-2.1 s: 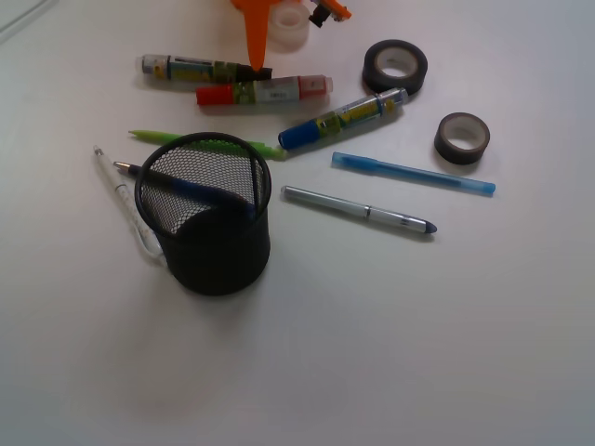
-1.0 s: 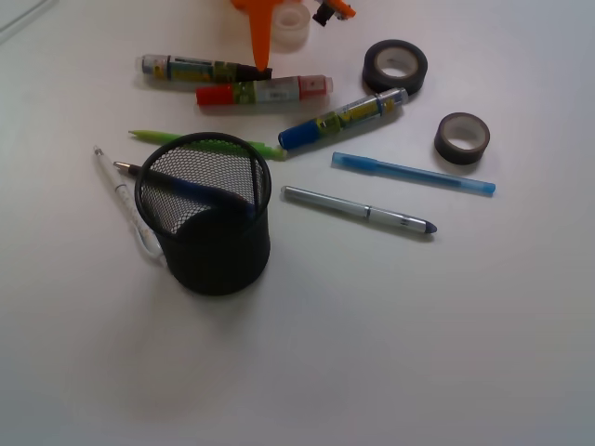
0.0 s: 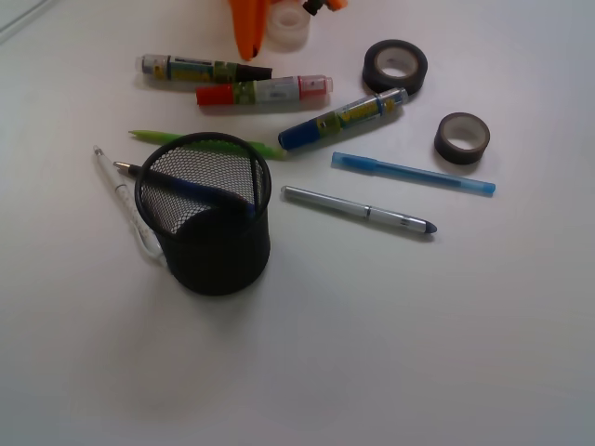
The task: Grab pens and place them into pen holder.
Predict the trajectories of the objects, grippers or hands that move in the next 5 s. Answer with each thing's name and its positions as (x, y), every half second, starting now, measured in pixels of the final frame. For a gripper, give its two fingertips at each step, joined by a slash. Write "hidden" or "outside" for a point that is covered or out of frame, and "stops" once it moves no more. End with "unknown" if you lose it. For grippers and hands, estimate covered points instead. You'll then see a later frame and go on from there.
green mechanical pencil: (209, 144) (209, 144) (209, 144) (213, 137) hidden hidden (219, 98) (216, 190) stops
orange robot gripper: (246, 59)/(256, 54) (228, 102)/(247, 72) (226, 157)/(243, 121) (222, 146)/(233, 129) outside outside (200, 89)/(239, 94) (155, 106)/(238, 122) (91, 74)/(179, 95) (62, 117)/(135, 111) (68, 173)/(138, 164)

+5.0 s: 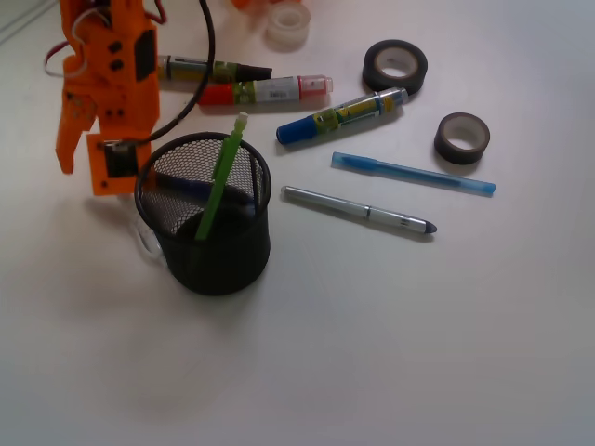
green mechanical pencil: (219, 188) (220, 188) (220, 189) (220, 189) (228, 194) (229, 196) (226, 195) (226, 195) (226, 194) (229, 193) (241, 204)
white pen: (133, 210) (131, 213) (138, 212) (138, 212) (139, 215) (116, 182) (151, 147) (237, 125) (250, 138) (224, 171) (230, 227)
dark blue pen: (190, 189) (195, 191) (193, 187) (193, 187) (201, 189) (209, 189) stops
black mesh pen holder: (207, 213) (207, 213) (207, 213) (207, 213) (216, 218) stops
orange robot gripper: (68, 173)/(138, 164) (78, 183)/(134, 174) (110, 170)/(123, 167) (82, 119)/(117, 121) (92, 186)/(138, 172) (95, 175)/(123, 168) (140, 149)/(162, 149) (225, 143)/(256, 145) (228, 158)/(266, 157) (161, 130)/(227, 138) (110, 62)/(183, 85)

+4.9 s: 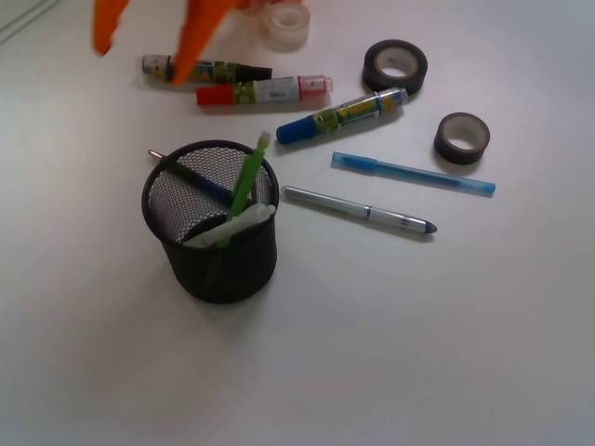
dark blue pen: (210, 188) (210, 188) (210, 188) (210, 188) (210, 188) hidden hidden hidden (212, 79) (225, 145) (234, 189)
orange robot gripper: (100, 54)/(177, 84) (147, 93)/(206, 91) (166, 144)/(210, 127) (164, 168)/(199, 149) (160, 170)/(190, 152) (165, 115)/(194, 105) (171, 59)/(199, 57) (180, 31)/(207, 35) (208, 112)/(232, 114) (182, 122)/(237, 130) (225, 131)/(282, 125)

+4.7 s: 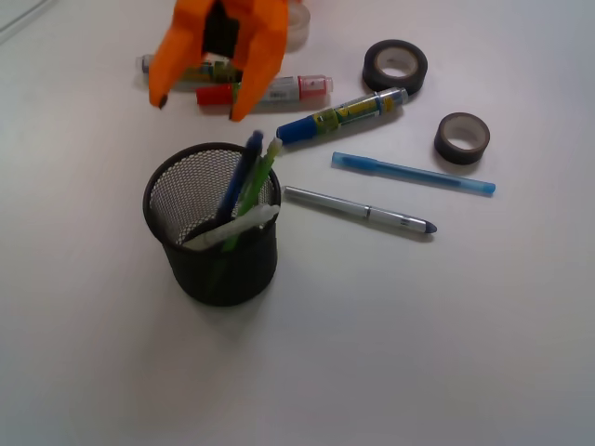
silver pen: (360, 210) (360, 210) (360, 210) (360, 210) (334, 182) (292, 135) (250, 88) (224, 137) (202, 209) (195, 238) (196, 239)
orange robot gripper: (157, 107)/(234, 120) (271, 147)/(313, 129) (385, 188)/(392, 138) (380, 219)/(388, 174) (345, 198)/(360, 165) (291, 142)/(315, 125) (236, 86)/(270, 85) (258, 65)/(285, 56) (300, 54)/(315, 31) (373, 94)/(375, 61) (411, 162)/(411, 121)

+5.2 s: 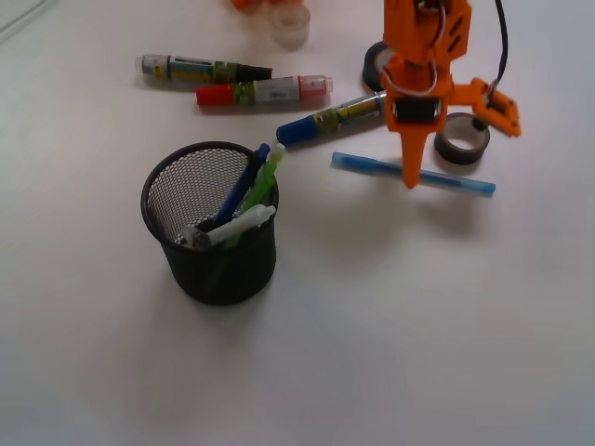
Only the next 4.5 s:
light blue pen: (413, 174) (396, 130) (379, 86) (338, 46) (204, 20) (203, 85) (193, 176) (184, 222) stops
orange robot gripper: (411, 188)/(413, 143) (388, 142)/(394, 110) (364, 97)/(376, 77) (321, 51)/(337, 43) (197, 3)/(218, 7) (185, 74)/(220, 79) (173, 77)/(233, 87) (235, 43)/(242, 48) (244, 64)/(249, 61) (249, 72)/(252, 66)

